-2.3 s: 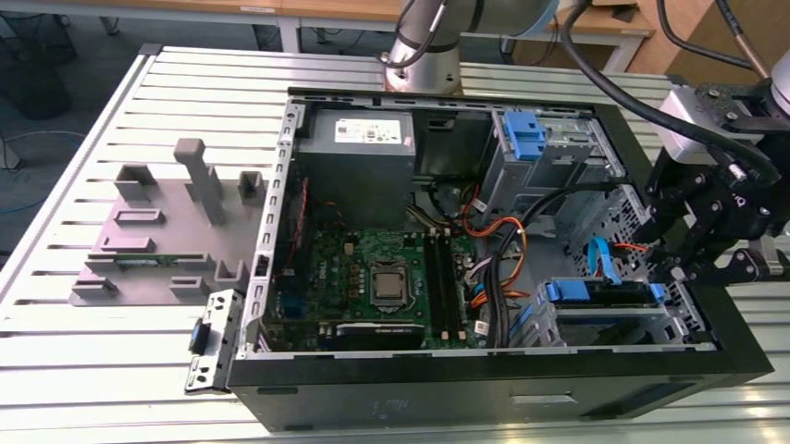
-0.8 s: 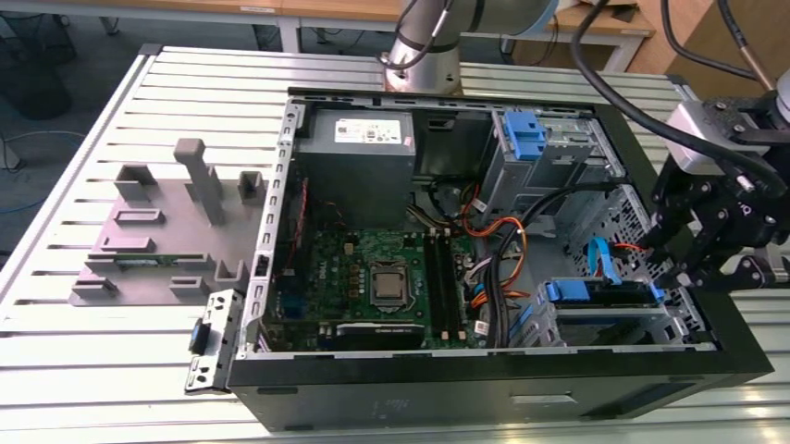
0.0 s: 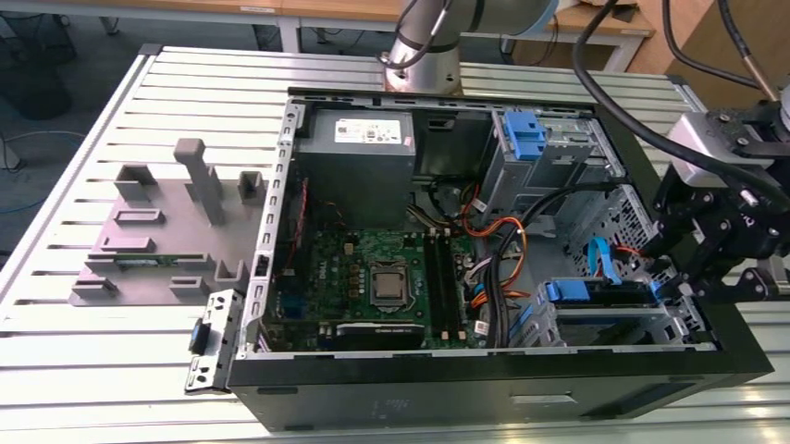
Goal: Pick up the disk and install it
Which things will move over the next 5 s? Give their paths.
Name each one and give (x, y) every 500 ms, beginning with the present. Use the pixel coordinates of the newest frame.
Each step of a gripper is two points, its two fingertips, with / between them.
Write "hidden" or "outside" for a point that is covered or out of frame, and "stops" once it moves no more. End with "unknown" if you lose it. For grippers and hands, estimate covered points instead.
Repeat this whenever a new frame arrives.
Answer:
black two-finger gripper: (642, 252)/(659, 292) (637, 254)/(655, 293) (635, 256)/(651, 292) (636, 259)/(648, 287) (636, 262)/(646, 283) (636, 264)/(644, 280) (635, 264)/(642, 279) (633, 264)/(641, 279) stops

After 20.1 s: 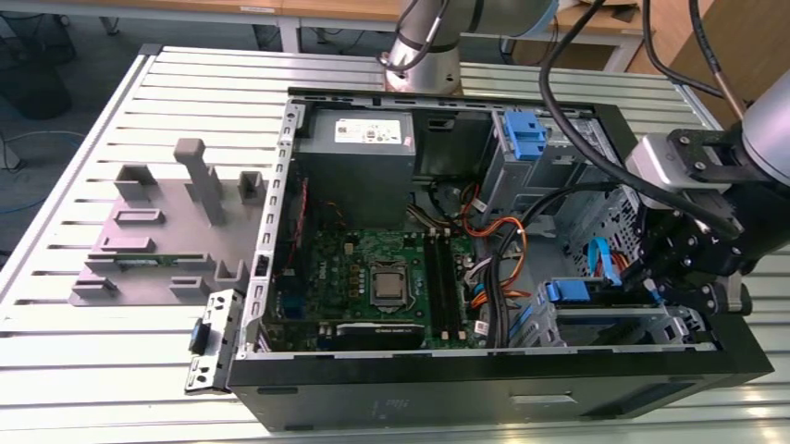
black two-finger gripper: (621, 276)/(626, 289) (621, 276)/(626, 289) (621, 276)/(626, 289) (619, 275)/(627, 291) (621, 272)/(629, 291) (627, 267)/(635, 287) stops

